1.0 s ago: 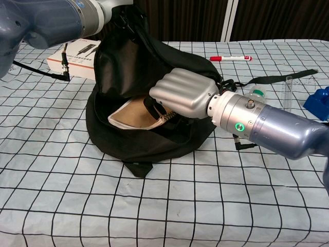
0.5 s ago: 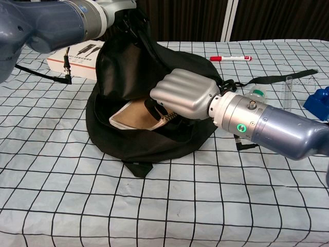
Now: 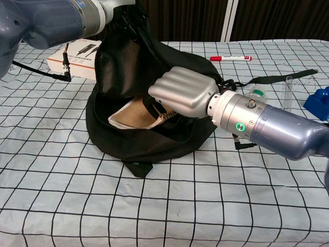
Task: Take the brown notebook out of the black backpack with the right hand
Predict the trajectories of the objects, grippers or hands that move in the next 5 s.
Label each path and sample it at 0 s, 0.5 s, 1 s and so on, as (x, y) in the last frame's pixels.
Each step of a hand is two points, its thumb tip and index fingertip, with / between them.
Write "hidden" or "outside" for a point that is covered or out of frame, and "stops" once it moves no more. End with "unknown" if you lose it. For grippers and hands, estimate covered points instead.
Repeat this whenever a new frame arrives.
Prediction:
brown spiral notebook: (153, 106) (153, 103) (156, 97) (159, 86) (188, 56) (245, 20) (292, 8) (310, 10) (285, 21) (246, 46) (239, 71)
black backpack: (153, 99) (152, 98) (153, 100) (153, 100) (153, 102) (154, 104) (156, 105) stops
left robot hand: (136, 40)/(143, 29) (131, 35)/(139, 24) (133, 40)/(141, 30) (133, 43)/(141, 33) (128, 49)/(137, 39) (128, 57)/(138, 47) (137, 63)/(149, 47) (128, 54)/(143, 26) (92, 40)/(104, 7) (74, 43)/(79, 10) (66, 40)/(70, 5)
right robot hand: (163, 123)/(156, 117) (161, 120)/(154, 113) (169, 98)/(164, 86) (180, 70)/(176, 58) (191, 47)/(188, 33) outside outside outside outside (254, 21)/(246, 13) (253, 45)/(249, 22)

